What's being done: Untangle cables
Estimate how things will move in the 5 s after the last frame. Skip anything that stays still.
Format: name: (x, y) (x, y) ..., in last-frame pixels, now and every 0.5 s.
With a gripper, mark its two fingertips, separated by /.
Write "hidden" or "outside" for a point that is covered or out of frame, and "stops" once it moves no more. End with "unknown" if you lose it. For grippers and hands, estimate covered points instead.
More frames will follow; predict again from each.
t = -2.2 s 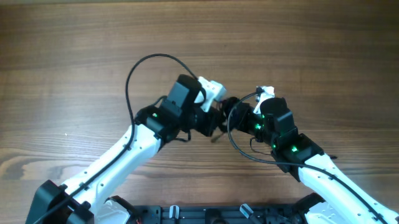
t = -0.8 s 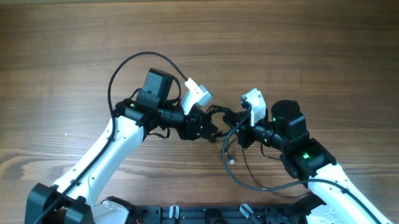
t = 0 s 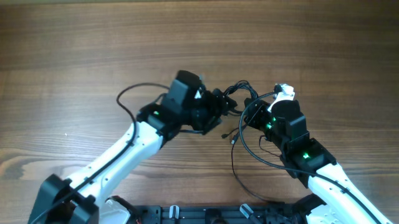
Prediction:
thick black coiled USB cable: (238, 102) (237, 103) (238, 102) (230, 95) (220, 86) (215, 84) (210, 81) (206, 79) (216, 86) (215, 93) (227, 93)
thin black cable: (238, 129) (238, 129) (237, 129) (231, 124) (223, 117) (220, 115) (220, 113) (219, 112) (224, 116) (225, 120) (233, 121)
robot's left gripper: (221, 119)/(236, 104) (232, 105)/(233, 103) (234, 102)/(234, 102) (211, 81)/(211, 81) (210, 76)/(210, 76) (207, 74)/(207, 74) (205, 81)/(205, 81) (196, 83)/(196, 83) (207, 89)/(207, 89) (201, 85)/(201, 85) (218, 78)/(218, 78)
robot's right gripper: (246, 100)/(247, 101) (245, 101)/(246, 101) (246, 101)/(246, 101) (235, 97)/(256, 103) (209, 109)/(221, 102) (215, 118)/(216, 118) (213, 111)/(230, 106) (213, 120)/(235, 109) (211, 111)/(235, 94) (223, 114)/(223, 114) (226, 118)/(226, 118)

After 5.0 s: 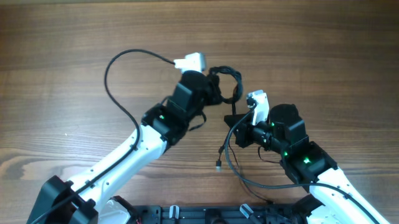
thick black coiled USB cable: (227, 93) (233, 98) (234, 103) (233, 103) (215, 96) (216, 100) (218, 104) (217, 101) (223, 100) (231, 105) (228, 106)
thin black cable: (233, 121) (233, 124) (228, 126) (227, 125) (218, 122) (218, 125) (217, 127) (217, 125) (221, 124) (226, 125) (226, 124)
robot's left gripper: (218, 78)/(218, 78) (231, 85)/(231, 85) (238, 95)/(238, 95) (236, 99)/(236, 100) (205, 85)/(205, 85) (212, 92)/(212, 92) (213, 95)/(213, 95) (213, 94)/(213, 94) (225, 103)/(225, 103) (230, 106)/(230, 106) (218, 96)/(218, 96)
robot's right gripper: (226, 118)/(226, 118) (235, 98)/(235, 98) (234, 96)/(234, 96) (228, 97)/(237, 97) (243, 97)/(256, 97) (247, 94)/(264, 91) (236, 104)/(250, 96) (231, 96)/(239, 92) (227, 81)/(238, 79) (255, 72)/(268, 78) (261, 82)/(272, 82)

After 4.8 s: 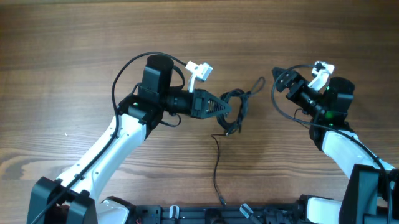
thick black coiled USB cable: (234, 111) (220, 100) (233, 108) (234, 97) (226, 92) (222, 84) (214, 76) (210, 80) (202, 83) (194, 80) (213, 93)
thin black cable: (229, 126) (223, 119) (229, 123) (244, 103) (256, 88) (252, 94) (239, 93) (229, 96) (223, 101) (222, 100) (238, 108)
robot's left gripper: (229, 108)/(229, 108) (217, 96)/(217, 96) (232, 109)/(232, 109) (235, 96)/(235, 97) (221, 88)/(221, 88) (217, 80)/(217, 80) (203, 62)/(203, 62) (198, 69)/(198, 69) (190, 68)/(190, 68) (180, 60)/(180, 60) (212, 93)/(212, 93)
robot's right gripper: (273, 71)/(286, 79) (244, 96)/(252, 88) (238, 88)/(249, 82) (259, 79)/(274, 87) (290, 84)/(304, 103) (275, 83)/(286, 86) (242, 97)/(249, 96) (216, 107)/(229, 99) (219, 116)/(219, 116) (232, 118)/(256, 119) (237, 108)/(254, 94)

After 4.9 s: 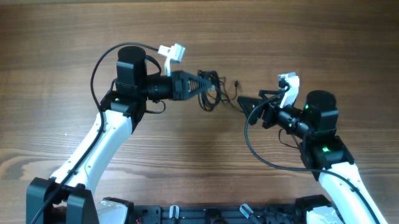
thick black coiled USB cable: (210, 91) (225, 99) (237, 98) (238, 90) (231, 91) (227, 84) (225, 82) (215, 91) (199, 86) (189, 82) (206, 98)
thin black cable: (236, 105) (249, 117) (258, 122) (256, 119) (252, 119) (251, 117) (249, 117) (249, 120) (231, 119) (215, 118) (225, 125)
robot's left gripper: (211, 85)/(211, 85) (226, 117)/(226, 117) (212, 96)/(228, 93) (224, 99)/(241, 89) (210, 84)/(210, 84) (224, 79)/(224, 79) (231, 76)/(231, 76) (199, 89)/(199, 89) (167, 82)/(167, 81) (196, 79)/(196, 79) (206, 95)/(206, 95)
robot's right gripper: (239, 101)/(258, 92) (232, 119)/(234, 102) (246, 94)/(247, 94) (240, 95)/(241, 95) (234, 99)/(246, 104) (231, 104)/(246, 99) (226, 108)/(231, 103) (252, 98)/(252, 98) (283, 89)/(283, 89) (240, 106)/(253, 100) (237, 97)/(247, 87)

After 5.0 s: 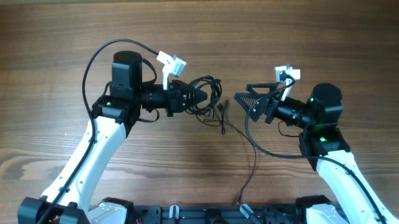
thick black coiled USB cable: (206, 98) (219, 108) (217, 116) (239, 121) (251, 126) (240, 119) (225, 109) (222, 104) (224, 105) (214, 107) (200, 109)
thin black cable: (225, 125) (231, 133) (231, 140) (243, 143) (252, 146) (249, 142) (243, 136) (241, 130) (243, 130) (236, 130) (228, 130)
robot's left gripper: (206, 95)/(206, 95) (224, 111)/(225, 114) (203, 84)/(218, 82) (208, 84)/(224, 87) (227, 94)/(244, 107) (234, 111)/(240, 116) (218, 101)/(218, 101) (209, 91)/(209, 91) (215, 95)/(215, 95) (210, 75)/(211, 75) (179, 83)/(205, 80)
robot's right gripper: (237, 97)/(247, 87) (220, 98)/(221, 98) (224, 112)/(224, 112) (249, 118)/(249, 118) (267, 121)/(268, 121) (250, 125)/(251, 124) (236, 126)/(258, 122) (235, 113)/(257, 114) (233, 101)/(248, 100) (248, 102)/(248, 102) (226, 109)/(241, 106)

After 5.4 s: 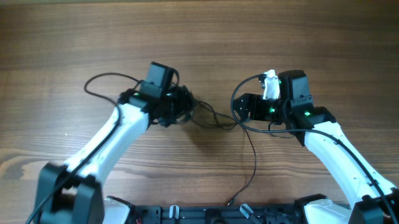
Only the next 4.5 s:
thick black coiled USB cable: (188, 110) (190, 108) (193, 107) (200, 108) (205, 108) (220, 109) (239, 111) (232, 110) stops
thin black cable: (221, 130) (222, 129) (224, 129) (228, 133) (231, 134) (228, 130) (221, 123) (220, 122) (226, 121) (236, 129)
robot's left gripper: (180, 115)/(196, 103) (188, 117)/(189, 117) (191, 93)/(191, 93) (198, 90)/(198, 90) (198, 90)/(198, 90) (153, 75)/(153, 75) (80, 70)/(80, 70) (90, 69)/(90, 69) (137, 73)/(137, 73) (182, 90)/(183, 90)
robot's right gripper: (232, 104)/(248, 105) (232, 105)/(248, 107) (226, 98)/(245, 101) (213, 94)/(231, 98) (204, 96)/(215, 100) (239, 101)/(239, 101) (256, 107)/(260, 111) (255, 97)/(274, 108) (255, 100)/(274, 112) (256, 101)/(276, 113)

